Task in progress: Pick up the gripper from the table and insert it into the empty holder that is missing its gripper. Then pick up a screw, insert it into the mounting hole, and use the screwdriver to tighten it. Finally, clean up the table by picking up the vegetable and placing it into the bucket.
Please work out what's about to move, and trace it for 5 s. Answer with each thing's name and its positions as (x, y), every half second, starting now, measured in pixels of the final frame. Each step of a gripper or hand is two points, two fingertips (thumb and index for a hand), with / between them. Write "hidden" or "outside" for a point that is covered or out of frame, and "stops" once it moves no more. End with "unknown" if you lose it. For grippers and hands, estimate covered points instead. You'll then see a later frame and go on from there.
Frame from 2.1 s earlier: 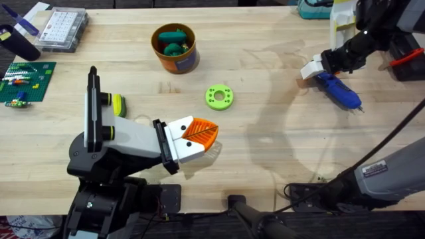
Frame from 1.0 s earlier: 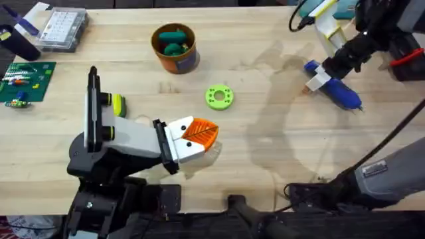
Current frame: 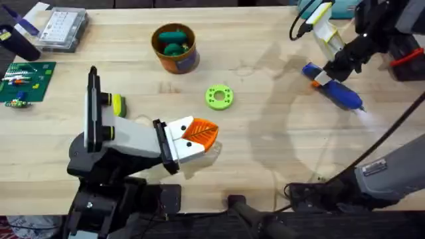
blue electric screwdriver: (334, 87) (334, 87) (338, 84) (348, 66) (348, 47) (344, 28) (331, 15) (299, 6) (268, 10) (236, 17) (212, 21)
robot's right gripper: (318, 80)/(318, 80) (318, 80)/(318, 80) (323, 76)/(323, 76) (335, 56)/(335, 56) (334, 35)/(334, 35) (334, 9)/(334, 9) outside outside outside outside outside

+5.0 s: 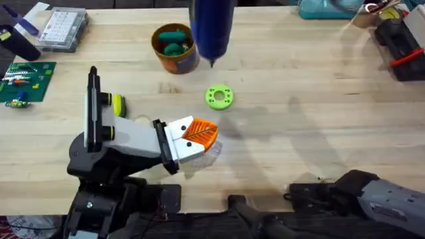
blue electric screwdriver: (212, 21) (184, 46) (169, 51) (156, 51) (151, 59) (150, 63) stops
robot's right gripper: outside outside (119, 19)/(119, 19) (125, 36)/(125, 36) (122, 54)/(122, 54) (129, 61)/(129, 61) (130, 65)/(130, 65) (130, 65)/(130, 65) (130, 65)/(130, 65) (130, 67)/(130, 67) (132, 68)/(132, 68)

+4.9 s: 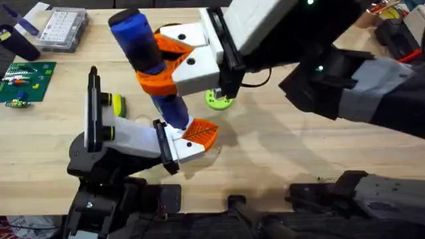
blue electric screwdriver: (151, 68) (147, 52) (151, 47) (167, 42) (191, 33) (229, 24) hidden hidden hidden (262, 43) (262, 43)
robot's right gripper: (132, 68)/(132, 68) (123, 49)/(123, 49) (106, 12)/(106, 12) (139, 25)/(139, 25) (172, 21)/(172, 21) (221, 14)/(221, 14) (244, 36)/(244, 36) (251, 48)/(251, 47) (252, 56)/(250, 28) (249, 68)/(253, 41) (252, 36)/(275, 11)

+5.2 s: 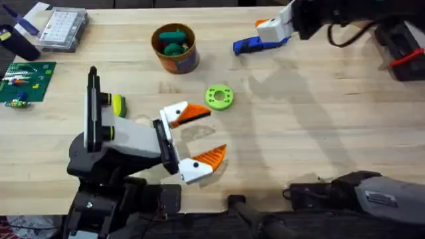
yellow and green toy corn: (119, 107) hidden hidden (119, 107) (119, 107) (119, 107) (118, 86) (126, 39) (164, 25) (175, 29) (180, 33)
robot's left gripper: (211, 115)/(225, 145) (187, 107)/(213, 126) (133, 100)/(173, 99) (112, 79)/(154, 78) (102, 93)/(136, 86) (107, 110)/(137, 101) (127, 105)/(127, 105) (127, 30)/(127, 30) (175, 14)/(175, 14) (180, 30)/(182, 30) (173, 30)/(190, 30)
robot's right gripper: (258, 26)/(287, 3) (277, 9)/outside (280, 28)/(316, 12) (321, 13)/outside stops

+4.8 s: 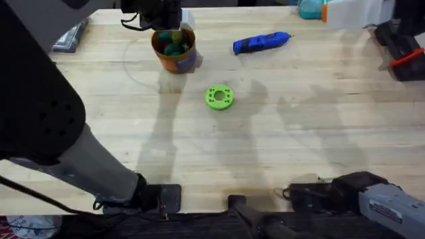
yellow and green toy corn: (177, 33) (184, 33) (187, 34) (187, 34) (187, 34) (187, 34) (187, 34) (187, 34) (184, 34) (163, 41) (125, 66)
orange bucket: (175, 48) (175, 48) (175, 48) (175, 48) (175, 48) (175, 48) (175, 48) (175, 48) (173, 49) (154, 58) (116, 80)
hand on the left: outside outside outside outside outside outside outside outside (68, 126)/(62, 102) (140, 70)/(131, 56) (100, 92)/(90, 77)
robot's left gripper: (175, 31)/(188, 30) (170, 27)/(191, 26) outside outside/(157, 1) (69, 30)/(135, 35) stops

